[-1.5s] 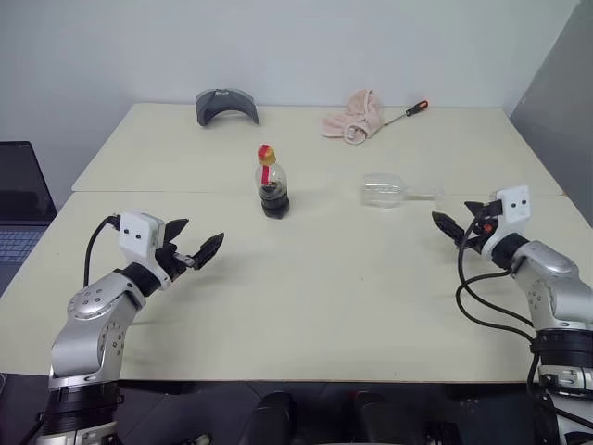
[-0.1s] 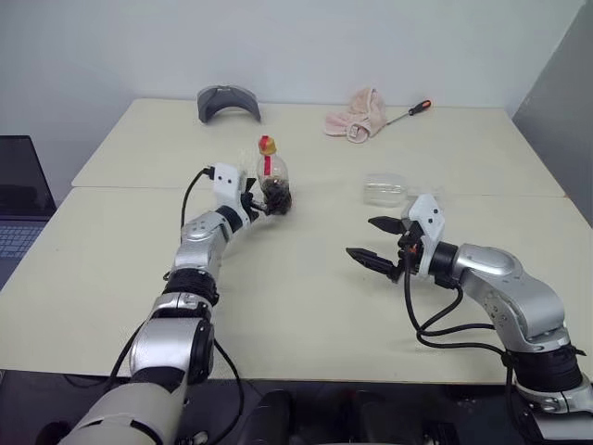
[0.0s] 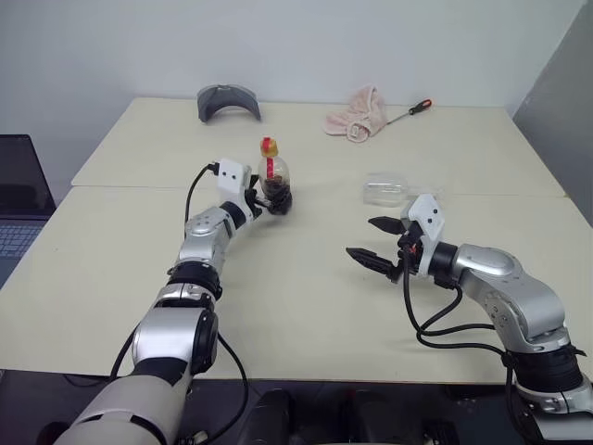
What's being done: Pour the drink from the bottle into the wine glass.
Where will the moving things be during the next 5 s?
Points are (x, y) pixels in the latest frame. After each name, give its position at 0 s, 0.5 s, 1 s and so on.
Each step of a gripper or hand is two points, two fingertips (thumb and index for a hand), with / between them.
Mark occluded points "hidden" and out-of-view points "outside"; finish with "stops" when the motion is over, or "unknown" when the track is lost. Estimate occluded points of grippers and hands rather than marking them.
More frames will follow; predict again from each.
plastic bottle of dark drink: (275, 180) (286, 195) (296, 210) (305, 219) (316, 219) (319, 217) (318, 220) (318, 223) (318, 223) (320, 219) (320, 217)
yellow bottle cap with red tape: (269, 146) (283, 162) (297, 177) (309, 184) (320, 185) (325, 184) (323, 186) (321, 189) (320, 188) (322, 184) (322, 183)
left gripper: (262, 176)/(290, 190) (279, 189)/(302, 204) (295, 203)/(314, 218) (309, 209)/(325, 224) (320, 210)/(335, 225) (322, 209)/(338, 224) (322, 211)/(338, 226) (322, 213)/(338, 229) (323, 213)/(339, 229) (324, 209)/(339, 225) (323, 208)/(339, 223)
right gripper: (346, 248)/(368, 220) (337, 226)/(362, 196) (329, 203)/(356, 172) (315, 191)/(347, 160) (318, 187)/(353, 171) (313, 182)/(341, 172) (314, 188)/(329, 172) (314, 196)/(319, 171) (316, 194)/(323, 160) (312, 188)/(332, 164) (307, 184)/(336, 165)

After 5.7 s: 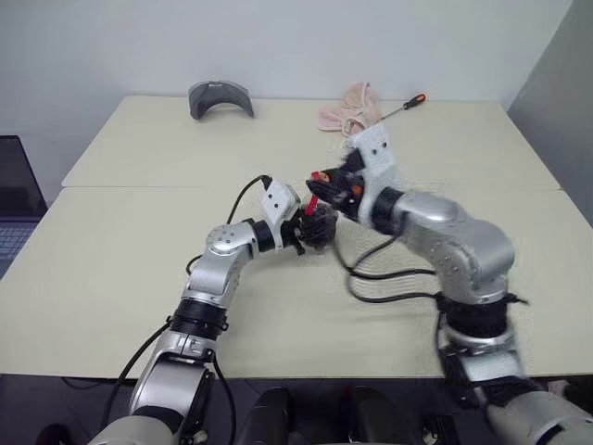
yellow bottle cap with red tape: (322, 179) (322, 188) (312, 191) (317, 189) stops
right gripper: (306, 183)/(321, 172) (313, 189)/(323, 160) (309, 187)/(321, 140) (298, 192)/(330, 162) (314, 202)/(348, 177) (338, 213)/(370, 189) (337, 216)/(368, 193) (301, 206)/(334, 185) (297, 189)/(330, 172) (300, 183)/(334, 165) (320, 205)/(353, 182)

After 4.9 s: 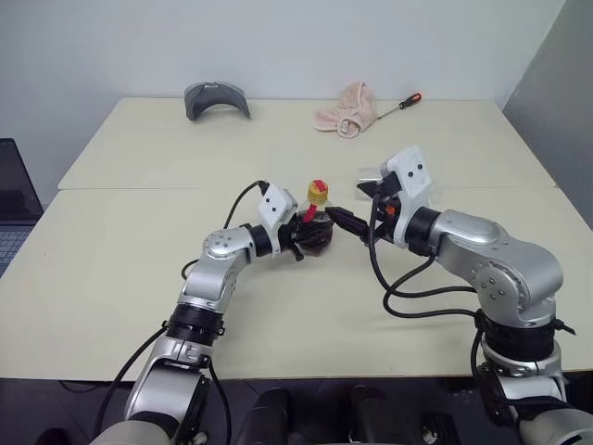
plastic bottle of dark drink: (316, 220) (316, 220) (314, 219) (313, 217) (310, 210) (323, 215) (319, 223) (319, 226) (326, 224) (271, 200) (221, 186)
yellow bottle cap with red tape: (318, 191) (317, 190) (317, 190) (315, 187) (310, 178) (326, 177) (328, 133) (457, 201) (485, 244) hidden hidden
left gripper: (320, 207)/(335, 222) (320, 207)/(335, 222) (319, 207)/(335, 222) (317, 205)/(333, 220) (312, 196)/(330, 209) (326, 201)/(343, 216) (322, 206)/(339, 221) (322, 208)/(339, 223) (331, 208)/(347, 222) (265, 192)/(287, 203) (212, 184)/(239, 192)
right gripper: (324, 209)/(357, 185) (304, 188)/(338, 170) (301, 187)/(331, 173) (304, 185)/(322, 177) (298, 178)/(307, 165) (317, 180)/(321, 162) (320, 137)/(322, 118) (446, 197)/(461, 193) (461, 231)/(495, 227) (332, 239)/(354, 204) (307, 237)/(329, 201)

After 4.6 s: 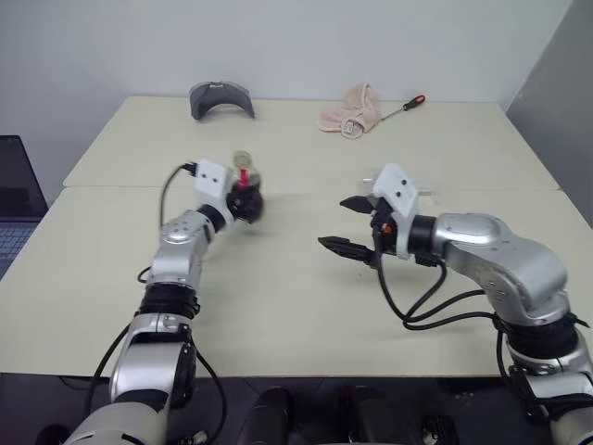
plastic bottle of dark drink: (246, 188) (215, 186) (203, 185) stops
left gripper: (235, 182)/(259, 189) (206, 184)/(234, 192) (178, 216)/(213, 224) (233, 230)/(264, 253) (280, 233)/(305, 264) (281, 237)/(306, 267) (279, 236)/(305, 265) (277, 235)/(304, 264) (272, 236)/(301, 265) (267, 237)/(297, 265) (259, 237)/(291, 264)
right gripper: (318, 238)/(339, 203) (304, 236)/(326, 201) (341, 226)/(358, 189) (377, 207)/(388, 171) (393, 202)/(401, 167) (399, 204)/(407, 171) (399, 200)/(407, 175) (405, 188)/(408, 176) (403, 194)/(409, 178) (401, 199)/(409, 179) (401, 196)/(406, 185)
human hand: outside outside outside outside outside outside outside outside outside (39, 209)/(46, 204) (21, 210)/(28, 205)

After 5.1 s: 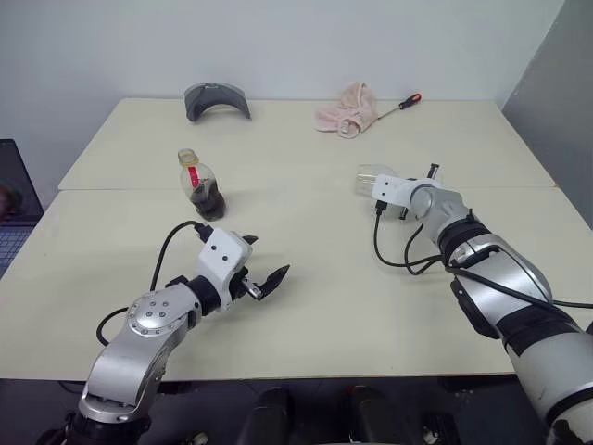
plastic bottle of dark drink: (201, 185) (189, 189) (190, 189) (205, 192) (210, 197) (210, 203) (207, 204) (210, 198) (208, 191) stops
yellow bottle cap with red tape: hidden (476, 240) (476, 240) (483, 249) (482, 255) (476, 260) (482, 262) hidden (499, 256) stops
clear wine glass: (392, 184) (334, 156) (280, 174) (296, 184) (312, 193) (326, 202) (326, 207) (330, 208) (331, 202) (328, 198) (328, 197)
left gripper: (258, 237)/(290, 264) (246, 235)/(276, 263) (227, 212)/(259, 237) (227, 211)/(259, 234) (229, 211)/(260, 234) (232, 211)/(263, 236) (213, 221)/(245, 243) (189, 225)/(223, 243) (182, 206)/(218, 222) (193, 185)/(231, 199) (202, 178)/(233, 187)
right gripper: (401, 195)/(406, 185) (337, 176)/(345, 172) (284, 195)/(291, 190) (300, 205)/(308, 200) (311, 215)/(320, 210) (319, 224)/(327, 219) (318, 232)/(332, 220) (345, 262)/(360, 239) (350, 220)/(363, 182) (335, 184)/(349, 137) (343, 191)/(359, 146)

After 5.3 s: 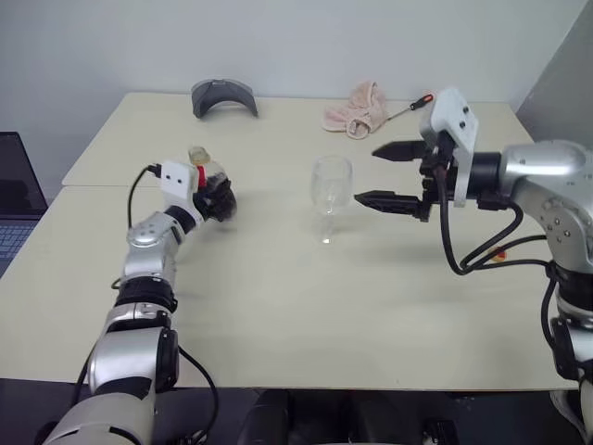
plastic bottle of dark drink: (212, 184) (259, 119) (288, 124) (293, 123) (292, 121) (289, 120) (284, 121) (284, 118) (284, 110) (252, 144) (210, 186)
left gripper: (205, 177)/(230, 182) (248, 100)/(261, 133) (293, 108)/(285, 139) (304, 108)/(286, 136) (304, 105)/(286, 133) (301, 105)/(284, 134) (297, 107)/(281, 135) (298, 102)/(281, 132) (295, 95)/(283, 125) (249, 132)/(257, 151) (198, 180)/(226, 184)
right gripper: (354, 197)/(372, 154) (372, 220)/(399, 185) (372, 216)/(403, 184) (382, 219)/(414, 188) (400, 220)/(434, 188) (400, 221)/(434, 189) (399, 222)/(433, 190) (396, 224)/(429, 192) (396, 221)/(428, 189) (353, 216)/(382, 180) (302, 212)/(327, 172)

